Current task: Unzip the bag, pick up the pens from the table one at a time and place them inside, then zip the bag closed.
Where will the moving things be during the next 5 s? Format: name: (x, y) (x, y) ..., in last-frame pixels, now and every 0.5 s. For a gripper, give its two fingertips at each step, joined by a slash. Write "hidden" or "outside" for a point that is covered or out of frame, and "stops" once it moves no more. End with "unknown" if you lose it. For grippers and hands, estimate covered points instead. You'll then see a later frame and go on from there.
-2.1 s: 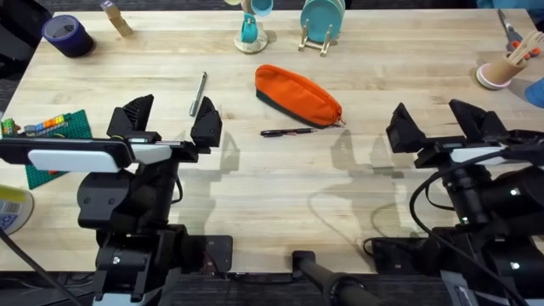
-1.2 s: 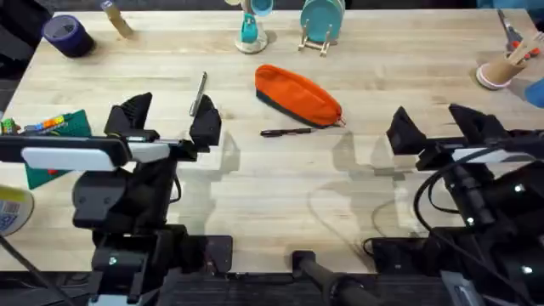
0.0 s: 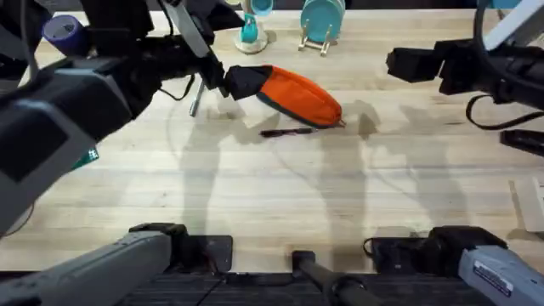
robot's left gripper: (246, 25)/(270, 63) (255, 32)/(275, 71) (254, 31)/(274, 69) (261, 49)/(277, 81) (265, 65)/(278, 93) (267, 68)/(279, 94) (272, 79)/(272, 79) stops
robot's right gripper: (393, 55)/(435, 52) (388, 57)/(428, 54) (388, 57)/(429, 54) (388, 57)/(428, 54) (387, 62)/(427, 58) (387, 62)/(427, 59) (387, 62)/(427, 59) (387, 62)/(427, 59) (382, 93)/(420, 87) (408, 88)/(456, 76) (417, 77)/(457, 49)

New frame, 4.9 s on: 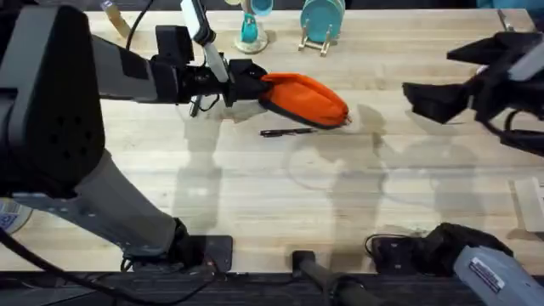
robot's right gripper: (407, 81)/(448, 54) (437, 70)/(471, 35) (408, 89)/(432, 52) (381, 105)/(393, 72) (377, 109)/(387, 81) (377, 111)/(385, 87) (372, 115)/(380, 95) (352, 123)/(363, 107) (347, 123)/(359, 111) (338, 124)/(351, 109) (338, 120)/(350, 108)

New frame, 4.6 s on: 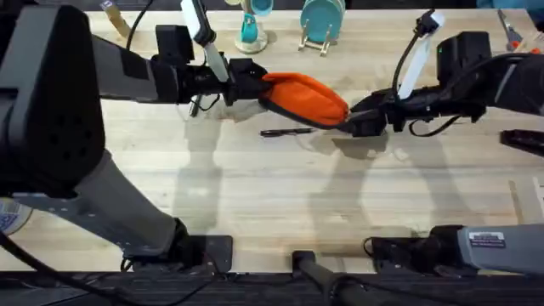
orange zippered pouch: (303, 100) (303, 100) (303, 100) (303, 100) (304, 100) (307, 100) (310, 100) (314, 99) (312, 99) (312, 99) (308, 98)
robot's right gripper: (338, 123)/(351, 109) (338, 120)/(349, 109) (341, 118)/(348, 112) (339, 117)/(344, 114) (337, 118)/(338, 117) (344, 119)/(344, 119) (351, 113)/(351, 113) (361, 108)/(361, 108) (367, 98)/(367, 98) (368, 97)/(368, 97) (350, 90)/(350, 90)

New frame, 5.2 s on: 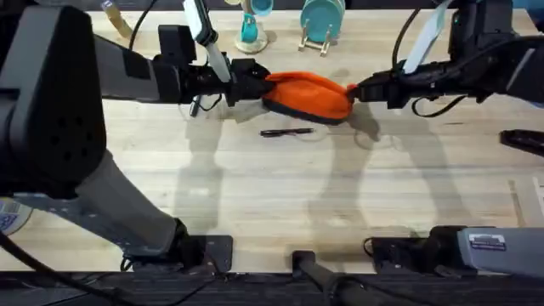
robot's left gripper: (274, 79)/(274, 79) (274, 79)/(274, 79) (274, 79)/(274, 79) (273, 78)/(273, 78) (273, 78)/(273, 78) (273, 78)/(273, 78) (273, 78)/(273, 78) (273, 78)/(273, 78) (272, 76)/(273, 80) (267, 61)/(279, 91) (264, 64)/(277, 92)
robot's right gripper: (349, 89)/(349, 89) (347, 87)/(347, 87) (335, 78)/(335, 78) (312, 74)/(312, 74) (292, 69)/(292, 69) (281, 67)/(281, 67) (276, 69)/(276, 69) (276, 64)/(299, 39) (283, 55)/(307, 35) stops

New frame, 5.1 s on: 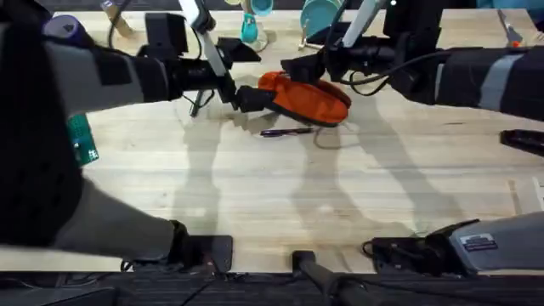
robot's left gripper: (262, 60)/(276, 89) (241, 61)/(266, 89) (229, 83)/(258, 112) stops
robot's right gripper: (284, 59)/(308, 40) (291, 61)/(316, 46) (299, 60)/(326, 50) (314, 40)/(344, 23) (347, 42)/(347, 42) (349, 53)/(349, 53) (335, 74)/(335, 74) (330, 84)/(330, 84) (324, 91)/(324, 91) (321, 93)/(325, 90) (309, 103)/(330, 84)

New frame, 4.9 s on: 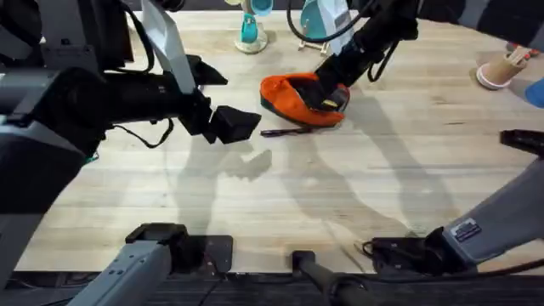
robot's left gripper: (228, 82)/(257, 111) (228, 82)/(257, 111) (228, 82)/(257, 111) (228, 80)/(256, 112) (177, 74)/(216, 92) (164, 74)/(206, 87) (164, 73)/(202, 79) (172, 87)/(206, 91) (179, 95)/(208, 99) (197, 95)/(199, 95) (196, 94)/(196, 94)
robot's right gripper: (309, 103)/(330, 84) (309, 103)/(330, 84) (313, 71)/(339, 52) (318, 65)/(346, 46) stops

